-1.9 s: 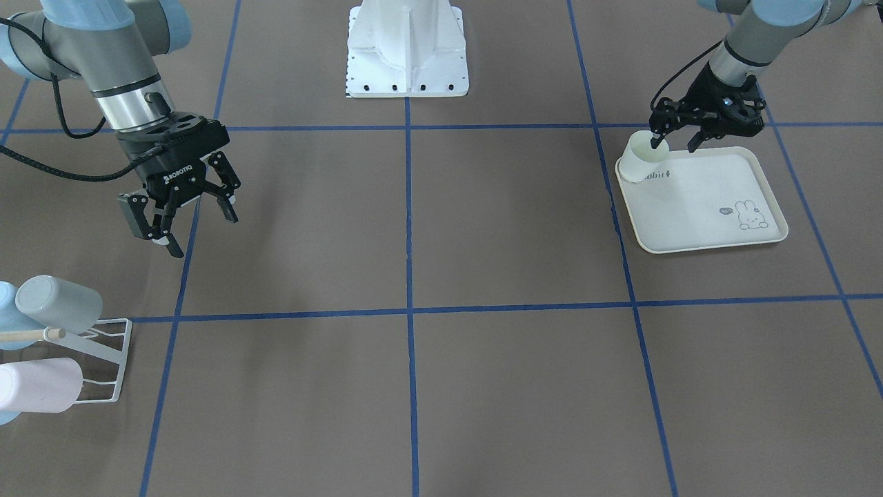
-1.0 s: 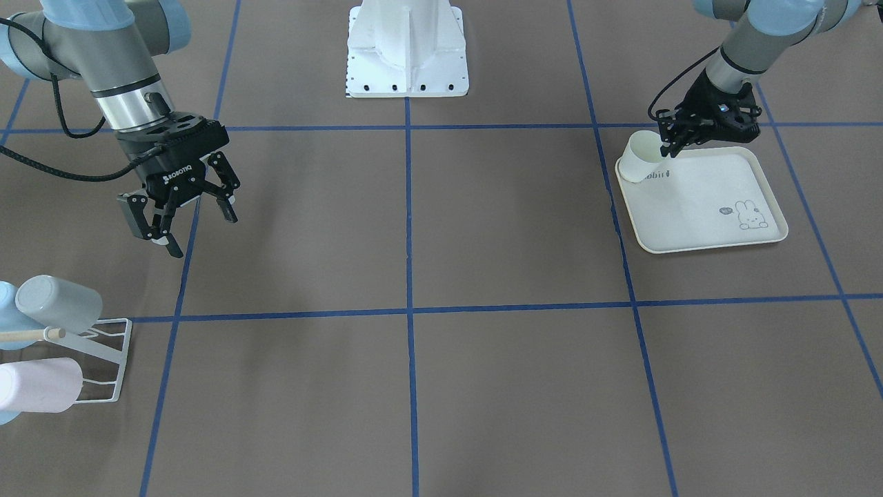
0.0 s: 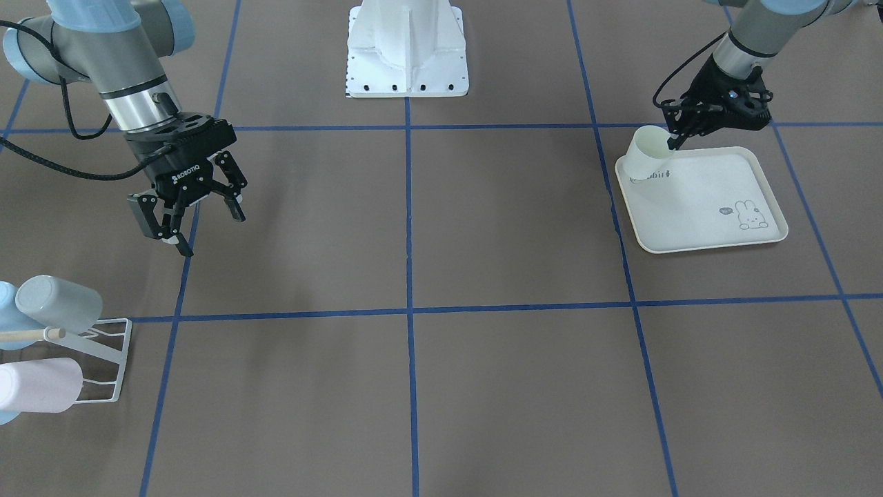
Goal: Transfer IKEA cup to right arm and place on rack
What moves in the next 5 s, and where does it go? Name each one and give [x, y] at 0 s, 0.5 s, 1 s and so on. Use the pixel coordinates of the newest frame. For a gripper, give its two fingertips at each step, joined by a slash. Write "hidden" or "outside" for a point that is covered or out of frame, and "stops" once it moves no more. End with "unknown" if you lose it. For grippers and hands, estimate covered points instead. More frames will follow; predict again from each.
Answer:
white plastic cup: [646, 153] [597, 136] [549, 118] [504, 102] [490, 99] [474, 98] [458, 96] [443, 94] [432, 91] stops
robot's left gripper: [673, 146]/[672, 146] [654, 140]/[653, 140] [583, 123]/[582, 123] [538, 104]/[537, 104] [524, 110]/[523, 110] [513, 124]/[512, 123] [486, 109]/[486, 108] [473, 101]/[472, 100] [460, 100]/[459, 99] stops
robot's right gripper: [240, 222]/[193, 254] [282, 205]/[242, 239] [374, 164]/[343, 203] [411, 134]/[385, 174] [421, 111]/[402, 153] [424, 98]/[407, 141] [428, 94]/[411, 136] [431, 91]/[415, 133] [432, 91]/[415, 133] [432, 93]/[418, 132] [432, 98]/[421, 128]

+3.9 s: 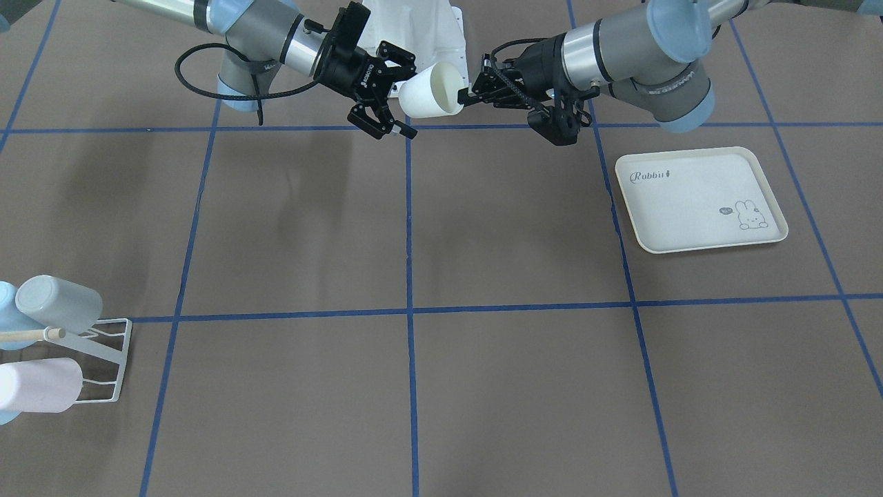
white plastic cup: [432, 91] [430, 93] [427, 96] [423, 100] [406, 126] [389, 152] [300, 164] [191, 172] [81, 180] hidden hidden
robot's left gripper: [461, 99]/[461, 99] [457, 101]/[457, 101] [458, 102]/[457, 102] [466, 106]/[453, 98] [495, 124]/[461, 104] [522, 153]/[485, 141] [573, 189]/[526, 180] [702, 192]/[641, 180] [780, 205]/[718, 189] [825, 226]/[765, 207] [834, 230]/[775, 211]
robot's right gripper: [432, 91]/[415, 133] [432, 92]/[417, 132] [432, 98]/[421, 128] [432, 99]/[421, 129] [421, 123]/[408, 152] [390, 154]/[376, 179] [327, 170]/[313, 192] [238, 183]/[228, 206] [56, 177]/[54, 204] outside outside

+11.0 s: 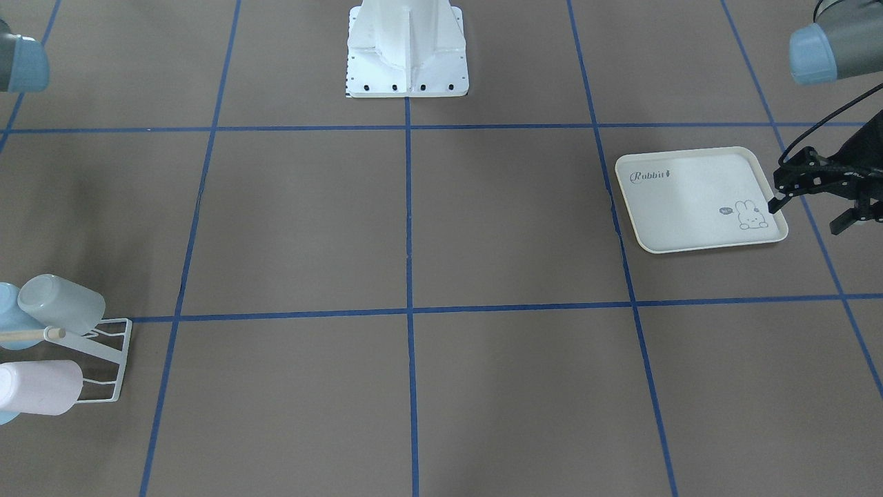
robot's left gripper: [830, 229]/[772, 210] [830, 230]/[772, 210] [830, 230]/[772, 210] [831, 231]/[774, 212] [866, 232]/[805, 215] outside outside outside outside outside outside

